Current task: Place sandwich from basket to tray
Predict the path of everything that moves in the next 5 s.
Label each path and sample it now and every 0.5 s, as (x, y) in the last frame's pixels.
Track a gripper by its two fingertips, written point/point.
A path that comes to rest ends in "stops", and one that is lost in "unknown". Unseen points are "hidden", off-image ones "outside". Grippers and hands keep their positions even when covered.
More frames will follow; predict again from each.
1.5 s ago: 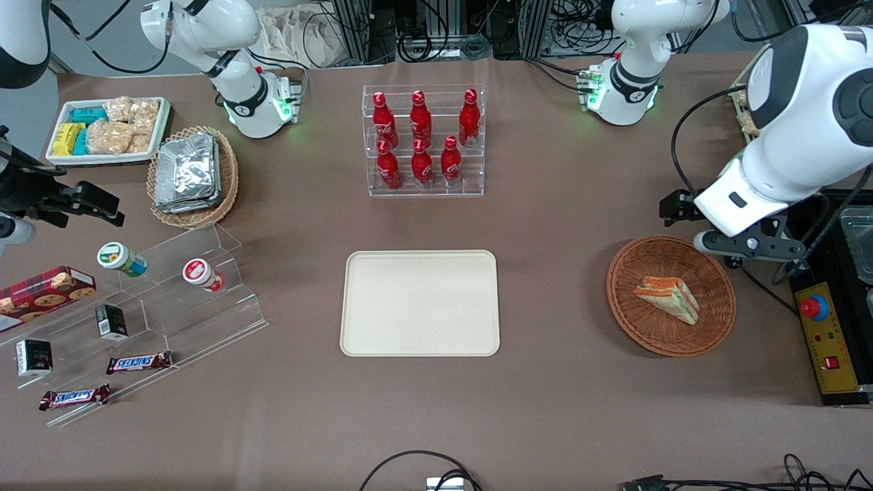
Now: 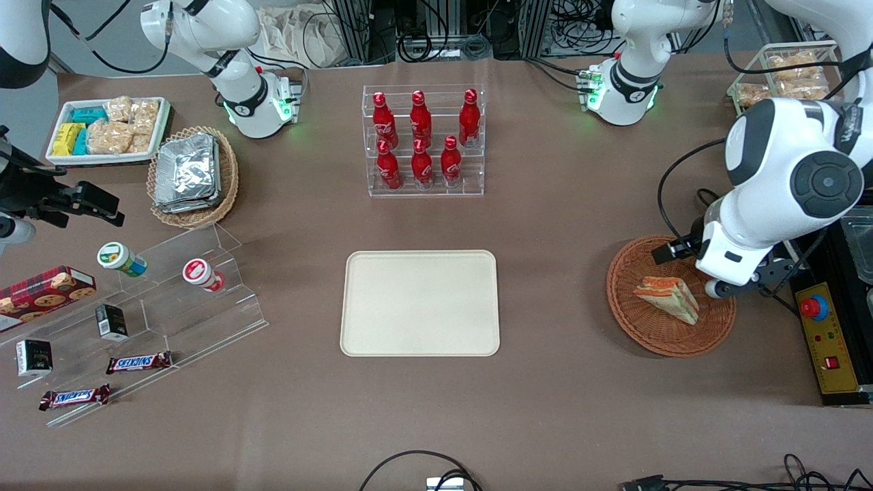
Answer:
triangular sandwich: (667, 297) (667, 297) (667, 297) (667, 297) (667, 297) (667, 297) (666, 294) (602, 288) (538, 282) hidden hidden
gripper: (661, 258)/(705, 242) (675, 272)/(706, 245) (668, 290)/(689, 258) (666, 296)/(683, 263) (668, 298)/(682, 266) (667, 302)/(678, 271) (664, 295)/(667, 285) (639, 279)/(644, 271) (542, 257)/(549, 253) (477, 266)/(484, 265) (464, 280)/(471, 280)

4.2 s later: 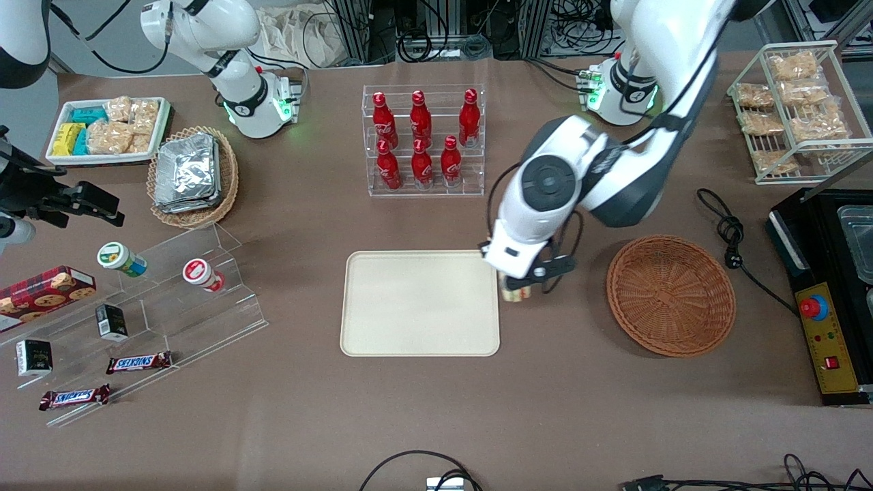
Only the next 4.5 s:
triangular sandwich: (516, 280) hidden hidden hidden (467, 299) stops
gripper: (506, 254)/(513, 251) (470, 272)/(476, 272) (465, 285)/(472, 285) (454, 288)/(482, 287) (484, 272)/(525, 267) (527, 226)/(572, 221) (551, 217)/(598, 213) (595, 227)/(646, 217) (680, 213)/(737, 208) (722, 194)/(782, 199)

